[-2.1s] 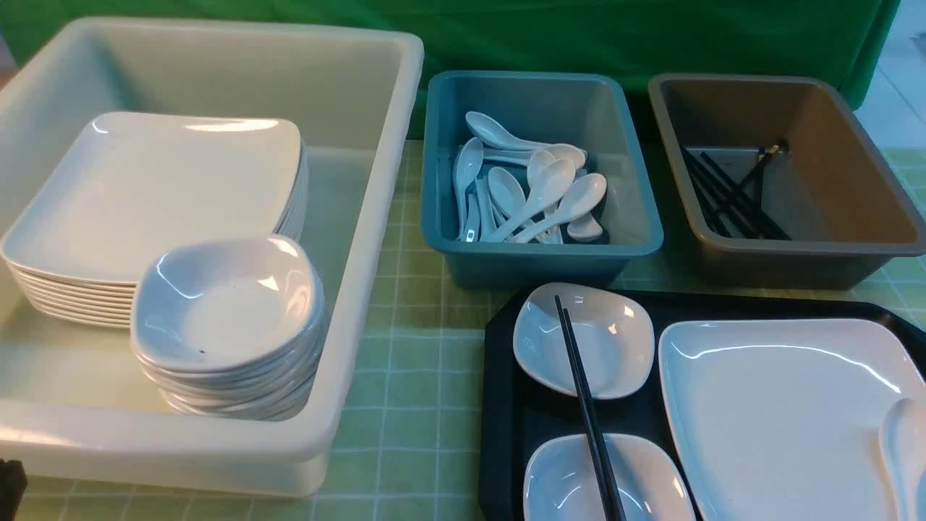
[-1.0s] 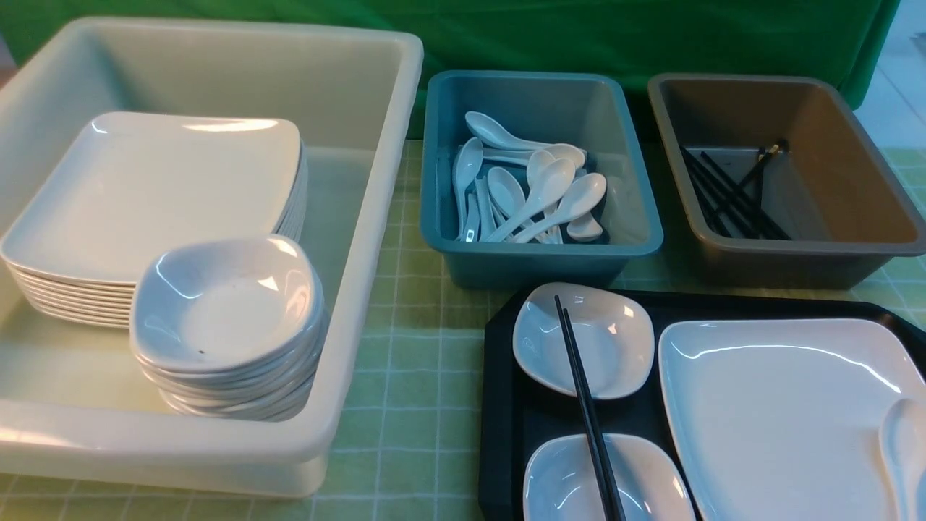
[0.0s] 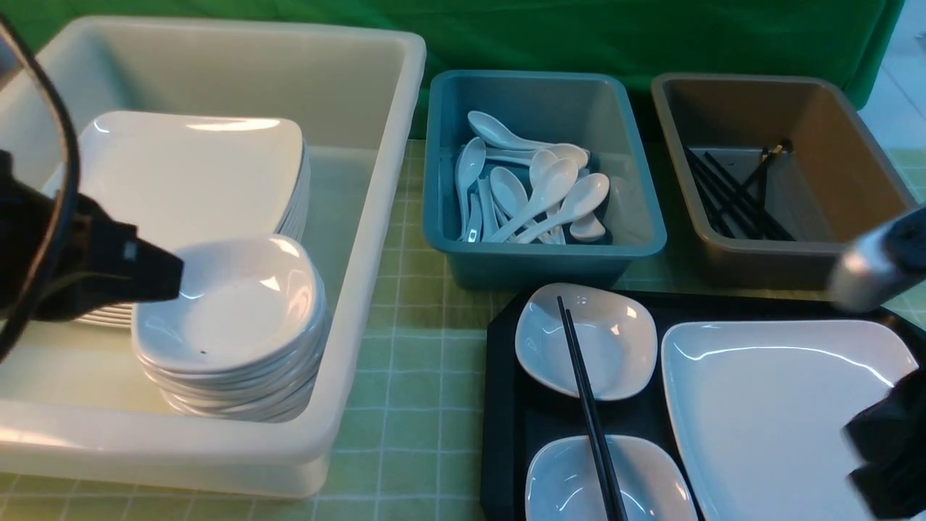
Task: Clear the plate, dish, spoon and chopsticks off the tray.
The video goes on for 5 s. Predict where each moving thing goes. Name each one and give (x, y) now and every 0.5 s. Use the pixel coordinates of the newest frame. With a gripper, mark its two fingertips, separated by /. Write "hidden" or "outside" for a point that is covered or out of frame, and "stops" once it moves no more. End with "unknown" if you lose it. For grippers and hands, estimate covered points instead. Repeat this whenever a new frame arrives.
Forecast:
white soup spoon: hidden (906, 460) (906, 460) (867, 363) (802, 202) (705, 153) (588, 178) (534, 190) stops
robot's left gripper: (212, 279)/(212, 279) (553, 435)/(553, 435) (789, 418)/(789, 418) (805, 382)/(805, 382) (631, 207)/(631, 207) (399, 132)/(400, 132) (381, 162)/(381, 162) (575, 396)/(576, 396) (665, 478)/(722, 497) (671, 509)/outside (694, 503)/(706, 507)
robot's right gripper: (857, 442)/(857, 442) outside outside (893, 514)/outside (859, 340)/(876, 341) (573, 116)/(589, 116) (632, 127)/(646, 127) (820, 330)/(851, 319) (906, 290)/outside (900, 279)/outside (904, 277)/outside

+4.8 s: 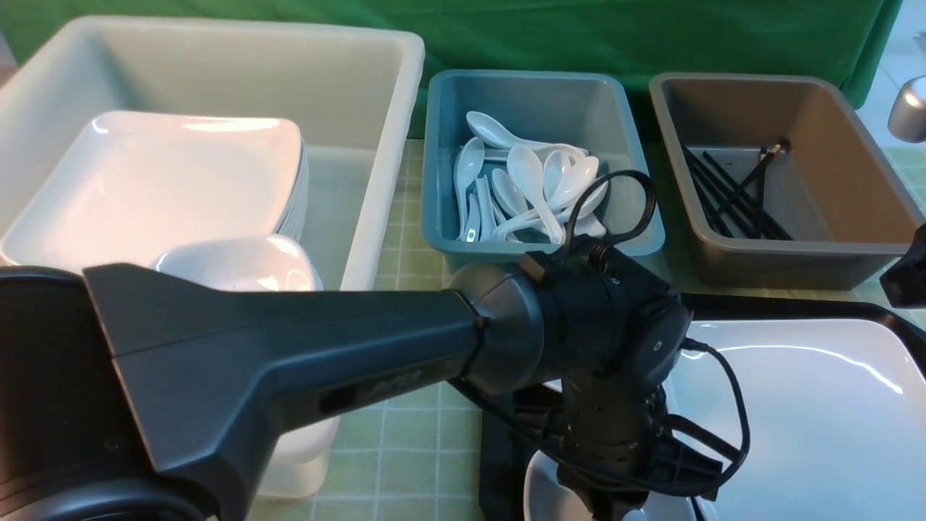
pair of black chopsticks: hidden (712, 321) (781, 94) (773, 90) (757, 104) (745, 177) (743, 190) stops
small white dish: (609, 491) (609, 491) (609, 491) (609, 491) (609, 491) (609, 491) (605, 491) (600, 492) (595, 492) (369, 304) (228, 233)
robot's left gripper: (685, 519)/outside (766, 387)/(779, 391) (842, 112)/(854, 113) (831, 135)/(842, 135) (804, 190)/(828, 193) (756, 202)/(763, 204) (638, 436)/(640, 437) (603, 443)/(647, 482) (616, 473)/(622, 478) (431, 132)/(435, 133) (192, 286)/(197, 283)
robot's right gripper: (900, 279)/outside outside outside outside outside outside outside outside outside (720, 100)/(723, 98) (489, 195)/(490, 193)

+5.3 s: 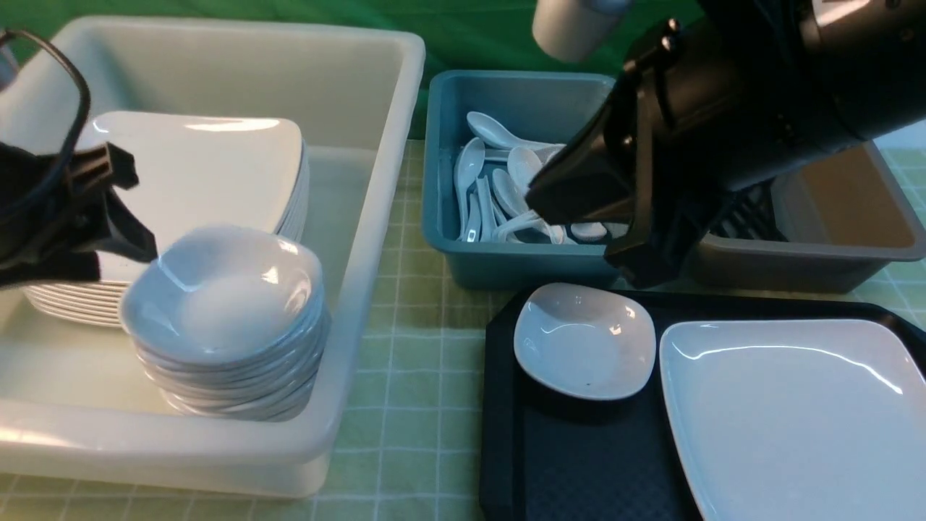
small white dish: (584, 340) (584, 340) (584, 340) (577, 336) (549, 244) (328, 208) (196, 260) (221, 289) (220, 289) hidden (220, 289)
robot's left gripper: (141, 266)/(184, 245) (423, 202)/(425, 202) (641, 379)/(679, 433) (655, 402)/(670, 426) (706, 290)/(709, 293) (314, 73)/(318, 74) (308, 236)/(324, 239) (424, 191)/(464, 192) (707, 291)/(724, 293) (705, 345)/(763, 356) (746, 374)/(760, 376)
robot's right gripper: (535, 207)/(537, 204) (903, 164)/(905, 163) outside outside (907, 245)/(909, 244) (670, 152)/(671, 152) (467, 143)/(469, 142) (713, 75)/(715, 74) outside outside outside

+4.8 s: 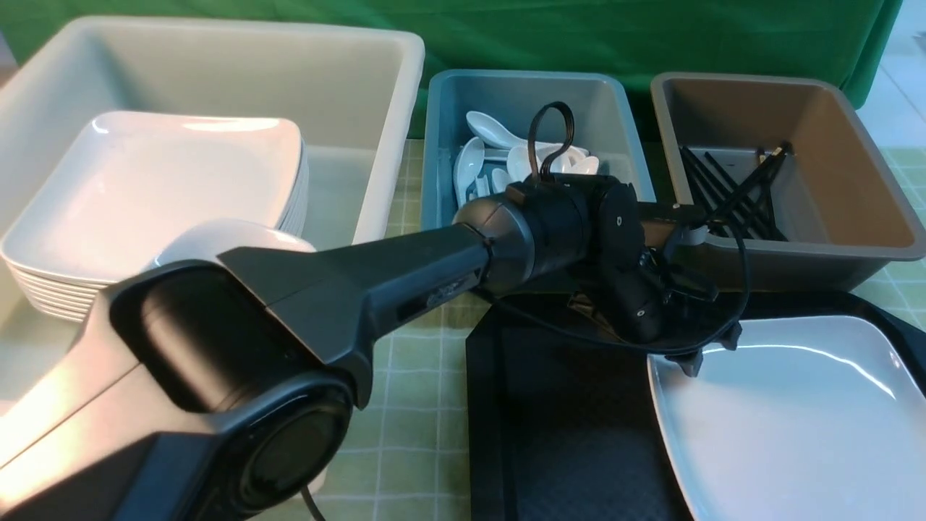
white square plate: (799, 428) (816, 426) (712, 221) (386, 73) (109, 49) (130, 142) (161, 188) (155, 191) stops
robot's left gripper: (731, 364)/(769, 372) (768, 327)/(775, 328) (711, 138)/(714, 139) outside outside (40, 166)/(42, 164) (17, 230)/(53, 201) (156, 144)/(157, 144) (104, 37)/(104, 37) outside (10, 372)/(10, 372)

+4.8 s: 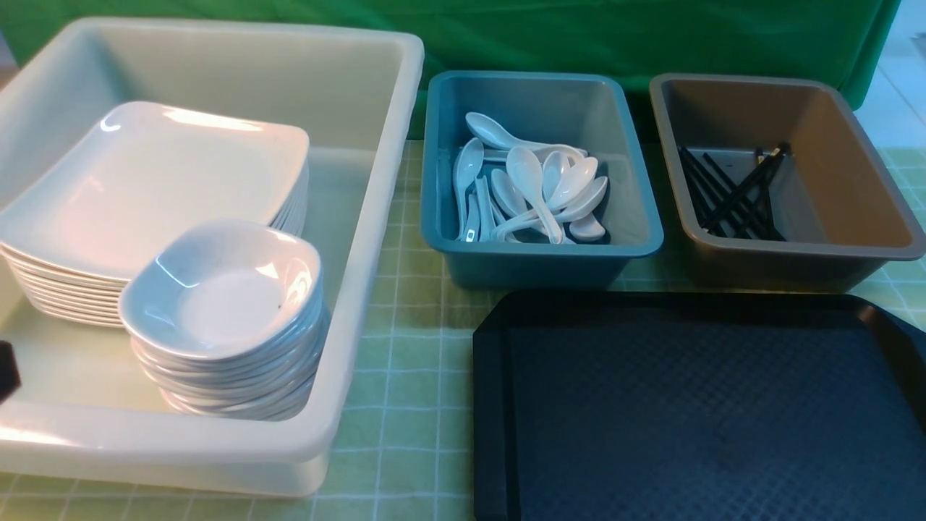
robot's left gripper: (8, 375)/(8, 375) (2, 361)/(3, 361) outside (40, 483)/(41, 483) stops

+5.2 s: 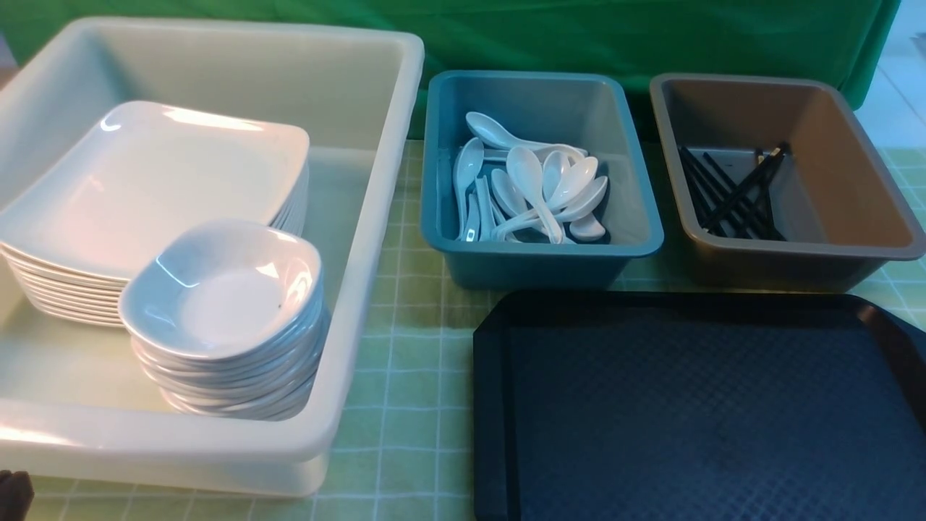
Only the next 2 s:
robot's left gripper: (61, 487)/(64, 487) (80, 470)/(82, 471) (42, 443)/(45, 444) (43, 443)/(46, 444) (88, 494)/(91, 495)

